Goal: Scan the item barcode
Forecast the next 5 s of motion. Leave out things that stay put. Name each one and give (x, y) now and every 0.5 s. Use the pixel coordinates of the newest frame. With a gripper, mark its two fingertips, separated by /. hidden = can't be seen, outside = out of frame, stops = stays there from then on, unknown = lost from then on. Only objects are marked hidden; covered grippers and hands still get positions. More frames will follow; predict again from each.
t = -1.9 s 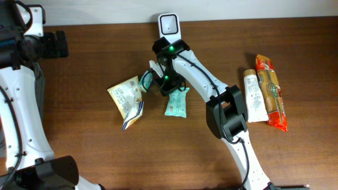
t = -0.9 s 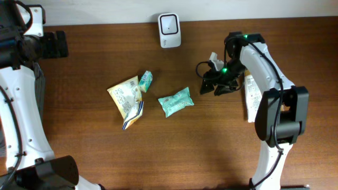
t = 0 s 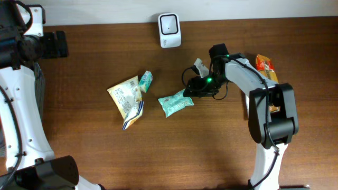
teal wipes packet: (176, 102) (171, 107) (187, 59) hidden hidden (207, 54) (226, 65) (250, 78) (274, 91) (278, 94) (278, 94)
pale yellow snack bag: (127, 101) (127, 101) (127, 101) (127, 101) (127, 101) (127, 101) (127, 101) (127, 101) (127, 101) (129, 106) (132, 111)
robot's right gripper: (184, 95)/(195, 95) (178, 103)/(178, 103) (199, 57)/(199, 57) (179, 8)/(179, 7) (172, 14)/(172, 14) (205, 36)/(205, 36) (247, 87)/(248, 87) (272, 87)/(288, 93) (191, 59)/(205, 59) (130, 111)/(143, 108) (159, 95)/(169, 91)

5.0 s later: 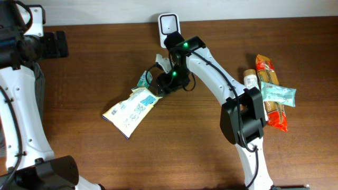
pale yellow snack bag: (132, 111) (148, 91) (164, 71) (178, 50) (184, 28) (189, 13) (190, 27) (239, 69) (255, 95) (237, 103) (229, 107)
robot's right gripper: (159, 95)/(169, 91) (145, 86)/(159, 74) (133, 110)/(133, 110) (194, 53)/(194, 53) outside (190, 9)/(190, 8) (191, 15)/(191, 15) (259, 72)/(259, 72) (279, 89)/(291, 99) (198, 49)/(213, 49) (140, 86)/(147, 87)

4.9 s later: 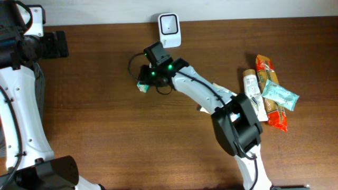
small teal tissue pack: (145, 81) hidden hidden hidden (182, 69) (186, 60) hidden hidden (170, 16) hidden (261, 80)
robot's right gripper: (139, 79)/(149, 80) (156, 95)/(157, 94) (172, 91)/(184, 88) (169, 96)/(176, 96) (185, 79)/(185, 79) (195, 65)/(195, 65) (184, 17)/(184, 17) (178, 22)/(178, 22) (170, 16)/(170, 16) (190, 18)/(190, 18) (266, 84)/(269, 84)

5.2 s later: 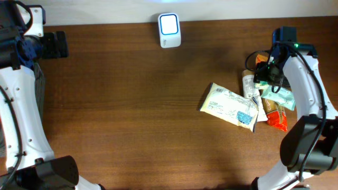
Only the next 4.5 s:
robot's left gripper: (32, 45)/(66, 43) (32, 45)/(66, 43) (32, 45)/(66, 43) (32, 45)/(66, 43) (32, 45)/(66, 43) (55, 33)/(90, 37) (79, 84)/(112, 87) (85, 119)/(115, 121) stops
robot's right gripper: (258, 80)/(277, 83) (267, 80)/(302, 86) (256, 88)/(289, 87) (239, 114)/(266, 113) stops

